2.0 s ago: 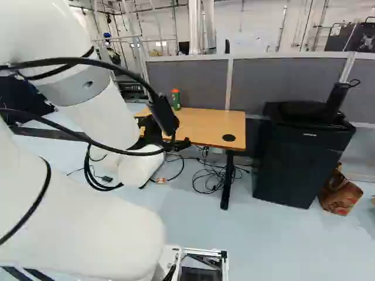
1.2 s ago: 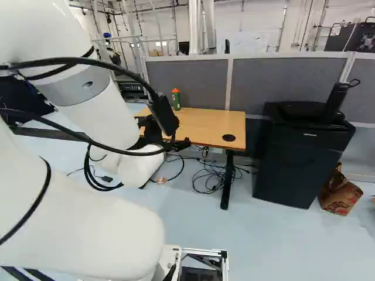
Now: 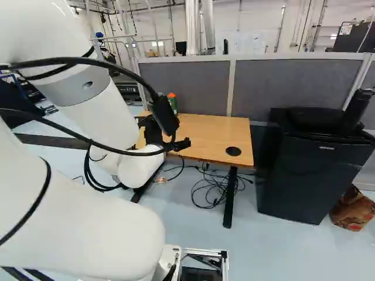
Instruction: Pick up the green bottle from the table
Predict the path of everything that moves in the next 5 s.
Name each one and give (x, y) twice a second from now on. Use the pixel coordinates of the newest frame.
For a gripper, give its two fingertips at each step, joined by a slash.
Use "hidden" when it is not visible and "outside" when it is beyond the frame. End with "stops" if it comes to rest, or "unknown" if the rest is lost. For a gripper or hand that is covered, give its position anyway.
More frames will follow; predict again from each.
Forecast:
green bottle with orange cap: (172, 105) (174, 108) (174, 112) (176, 116) (177, 121) stops
black robot gripper: (159, 137)/(190, 142) (159, 137)/(190, 142) (159, 137)/(190, 142) (159, 137)/(190, 142) (159, 136)/(190, 141) (160, 132)/(189, 137) (163, 128)/(189, 132) (164, 125)/(189, 129) (166, 123)/(189, 126) (169, 122)/(190, 125) (172, 125)/(193, 128)

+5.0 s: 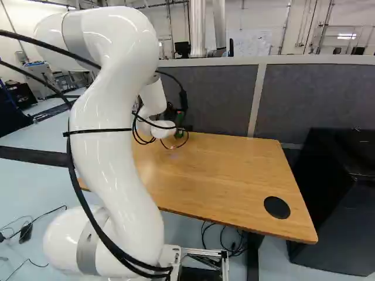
green bottle with orange cap: (178, 123) (179, 123) (180, 123) (179, 123) (177, 122) (173, 121) (169, 120) (165, 118) stops
black robot gripper: (172, 125)/(193, 128) (174, 125)/(194, 128) (176, 125)/(188, 126) (175, 123)/(187, 125) (172, 123)/(185, 125) (168, 122)/(182, 124) (164, 121)/(178, 123) (160, 120)/(175, 122) stops

